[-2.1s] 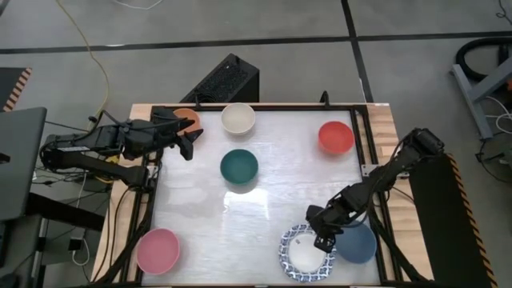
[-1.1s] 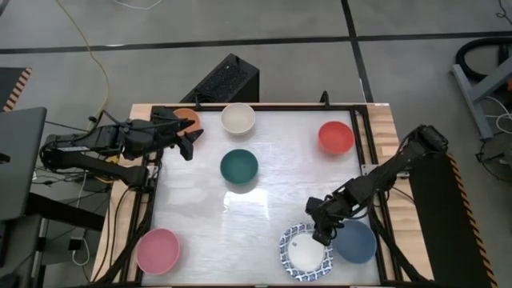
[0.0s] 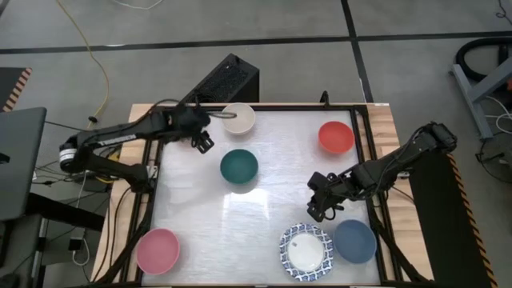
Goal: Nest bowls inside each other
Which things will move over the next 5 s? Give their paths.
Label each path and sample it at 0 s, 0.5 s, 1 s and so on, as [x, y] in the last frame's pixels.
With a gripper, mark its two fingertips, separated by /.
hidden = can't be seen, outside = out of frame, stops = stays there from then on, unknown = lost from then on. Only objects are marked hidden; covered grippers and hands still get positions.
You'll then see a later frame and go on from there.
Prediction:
orange shallow bowl: [182, 125] [182, 125] [182, 125] [182, 125] [193, 123] [204, 120] [217, 125] [245, 158] [265, 182] [258, 172] [258, 177]
robot's left gripper: [200, 122]/[207, 130] [195, 121]/[201, 129] [194, 125]/[201, 133] [193, 135]/[199, 141] [194, 142]/[194, 142] [202, 138]/[202, 138] [222, 148]/[222, 148] [244, 184]/[244, 184] [260, 204]/[260, 204] [248, 185]/[248, 185] [244, 184]/[244, 184]
robot's right gripper: [308, 205]/[312, 198] [308, 204]/[312, 198] [308, 204]/[312, 198] [308, 205]/[312, 199] [308, 203]/[312, 197] [306, 199]/[310, 193] [305, 195]/[310, 189] [309, 181]/[315, 177] [318, 171]/[323, 168] [302, 164]/[307, 162] [284, 155]/[290, 152]

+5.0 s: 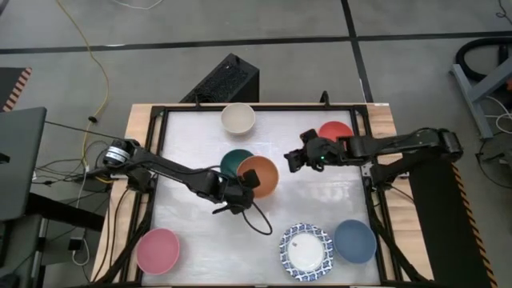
orange shallow bowl: [258, 177] [261, 176] [263, 175] [266, 174] [273, 170] [279, 167] [287, 171] [302, 201] [305, 242] [309, 248] [308, 247]
robot's left gripper: [244, 184]/[244, 184] [248, 178]/[248, 178] [251, 176]/[251, 176] [254, 176]/[254, 176] [261, 177]/[256, 179] [260, 166]/[253, 174] [241, 139]/[242, 153] [221, 132]/[224, 148] [213, 130]/[216, 145] stops
robot's right gripper: [284, 155]/[290, 152] [281, 163]/[287, 159] [280, 164]/[286, 160] [282, 167]/[285, 166] [285, 167]/[285, 167] [288, 167]/[288, 167] [299, 151]/[299, 151] [304, 185]/[304, 185] [305, 224]/[305, 224] [312, 230]/[313, 230] [313, 229]/[313, 229]

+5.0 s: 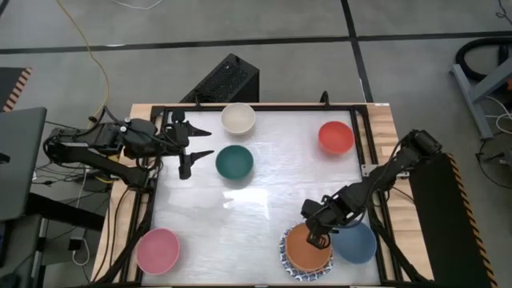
orange shallow bowl: [308, 247] [306, 249] [308, 251] [309, 251] [309, 251] [309, 251] [309, 251] [309, 251] [309, 251] [307, 247] [301, 229]
pink shallow bowl: [158, 251] [158, 251] [158, 251] [158, 251] [158, 251] [158, 251] [158, 251] [158, 251] [163, 246] [193, 226] [210, 194]
blue and white patterned plate: [306, 252] [306, 252] [304, 253] [305, 252] [305, 252] [305, 252] [305, 252] [305, 252] [305, 252] [304, 249] [300, 232]
robot's left gripper: [211, 133]/[214, 149] [211, 133]/[214, 149] [211, 133]/[214, 149] [208, 132]/[211, 147] [191, 162]/[193, 175] [177, 202]/[173, 216] [174, 220]/[169, 234] [170, 224]/[165, 236] [169, 229]/[169, 229] [185, 216]/[185, 216] [198, 194]/[198, 194]
robot's right gripper: [313, 229]/[313, 229] [312, 230]/[312, 230] [310, 234]/[312, 229] [310, 238]/[312, 228] [309, 237]/[311, 227] [308, 235]/[310, 226] [307, 234]/[310, 225] [307, 234]/[310, 224] [307, 234]/[310, 224] [303, 228]/[307, 219] [294, 210]/[299, 203]

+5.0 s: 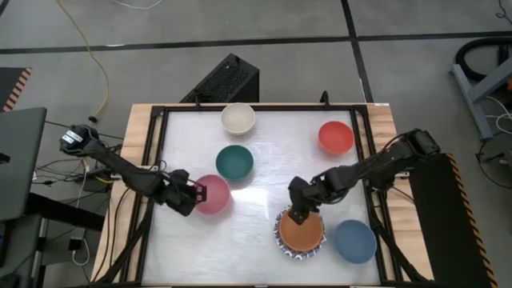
pink shallow bowl: [210, 194] [214, 191] [218, 189] [218, 188] [226, 189] [234, 188] [237, 186] [241, 183] [246, 182] [251, 182] [256, 181]
dark green bowl: [234, 162] [235, 161] [236, 159] [236, 159] [238, 157] [238, 154] stops
robot's left gripper: [198, 194]/[198, 194] [205, 188]/[205, 188] [207, 188]/[207, 188] [207, 188]/[207, 188] [214, 197]/[214, 197] [223, 195]/[223, 195] [227, 189]/[227, 189] [229, 184]/[229, 184] [232, 181]/[232, 181] [230, 180]/[234, 181] [227, 173]/[237, 176]
robot's right gripper: [294, 210]/[299, 203] [293, 217]/[298, 210] [297, 222]/[302, 214] [298, 218]/[305, 208] [273, 177]/[284, 171] [260, 178]/[271, 173] [251, 180]/[261, 173] [257, 178]/[267, 170] [262, 174]/[265, 172] [264, 175]/[264, 175] [269, 171]/[269, 171]

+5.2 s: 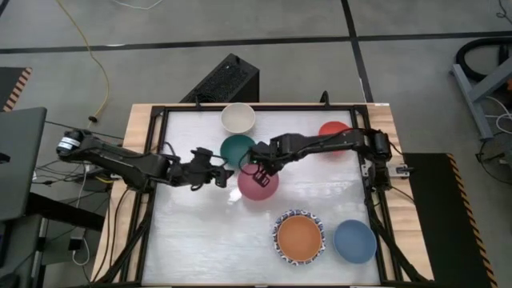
pink shallow bowl: [258, 181] [285, 178] [311, 176] [305, 209] [303, 226] [302, 233] [301, 238] [299, 240] stops
robot's left gripper: [225, 168]/[234, 172] [220, 164]/[229, 169] [220, 166]/[228, 170] [194, 158]/[202, 161] [186, 152]/[195, 155] [187, 152]/[195, 156] [186, 152]/[195, 155] [189, 156]/[199, 160] [206, 160]/[214, 169] [215, 165]/[221, 178] [217, 169]/[223, 182]
robot's right gripper: [269, 167]/[269, 166] [297, 150]/[297, 150] [323, 169]/[323, 169] [314, 201]/[314, 201] [310, 217]/[310, 217] [314, 224]/[314, 224] [309, 224]/[310, 223] [305, 229]/[308, 223] [303, 232]/[308, 220] [302, 224]/[307, 213] [339, 223]/[343, 211]

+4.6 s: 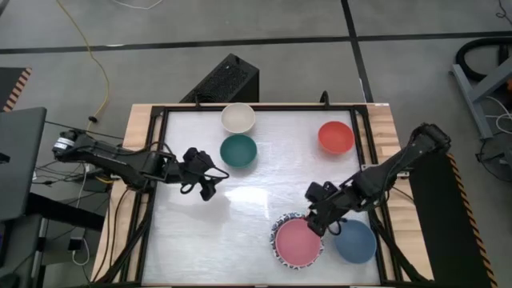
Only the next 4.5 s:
pink shallow bowl: [298, 242] [298, 242] [298, 242] [296, 242] [295, 242] [293, 242] [290, 241] stops
blue shallow bowl: [354, 242] [354, 242] [354, 242] [350, 241] [345, 241] [340, 240] [323, 216] [305, 198] [294, 223] [292, 239]
blue and white patterned plate: [297, 241] [297, 241] [297, 241] [295, 241] [293, 241] [291, 241] [287, 240] stops
robot's right gripper: [304, 220]/[309, 209] [343, 224]/[347, 211] [350, 224]/[351, 212] [346, 225]/[348, 213] [344, 226]/[346, 215] [346, 220]/[346, 220] [340, 204]/[340, 204] [320, 184]/[320, 184] [300, 209]/[300, 209] [295, 218]/[295, 218]

